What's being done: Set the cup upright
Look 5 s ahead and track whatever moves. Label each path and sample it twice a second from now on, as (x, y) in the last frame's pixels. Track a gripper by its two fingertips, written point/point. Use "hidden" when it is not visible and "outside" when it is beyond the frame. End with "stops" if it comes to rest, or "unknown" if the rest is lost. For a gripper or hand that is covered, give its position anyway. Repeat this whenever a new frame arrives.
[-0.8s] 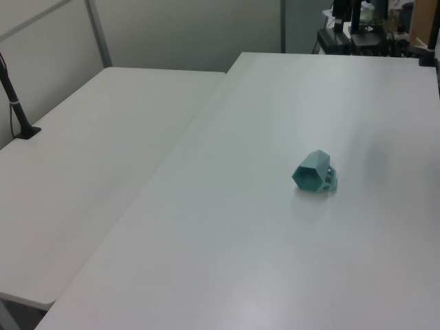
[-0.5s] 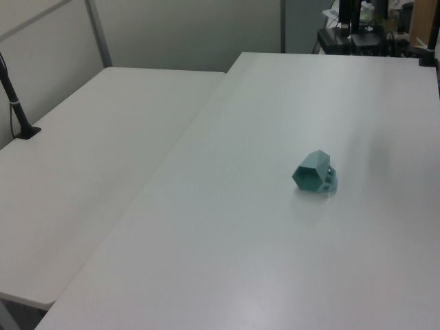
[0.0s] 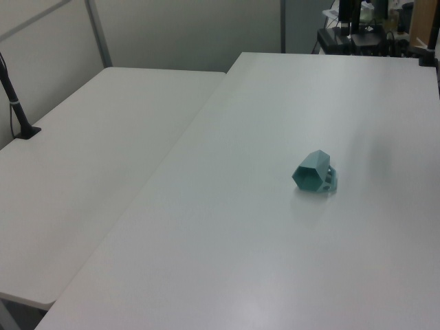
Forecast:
teal hexagonal cup: (314, 172) (314, 172) (314, 172) (314, 172) (314, 172) (314, 172) (314, 172) (314, 172) (312, 170) (305, 144) (297, 141)
gripper: (352, 21)/(345, 34) (338, 43)/(327, 61) (320, 98)/(311, 126) (312, 134)/(306, 166) (307, 151)/(302, 184) (307, 156)/(303, 187) (309, 159)/(307, 179) (310, 159)/(309, 167) (309, 156)/(308, 160) (305, 132)/(304, 133) (298, 122)/(298, 123)

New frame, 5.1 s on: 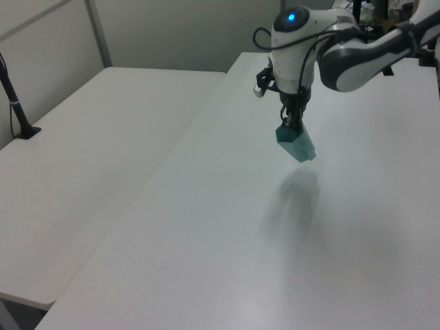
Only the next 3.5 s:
teal hexagonal cup: (296, 141) (296, 126) (292, 132) (294, 140) (297, 144) (300, 146) stops
gripper: (297, 125)/(296, 126) (298, 112)/(298, 112) (295, 119)/(294, 120) (298, 128)/(298, 129) (300, 131)/(300, 132) (305, 129)/(297, 136) (311, 106)/(297, 119) (321, 55)/(310, 66)

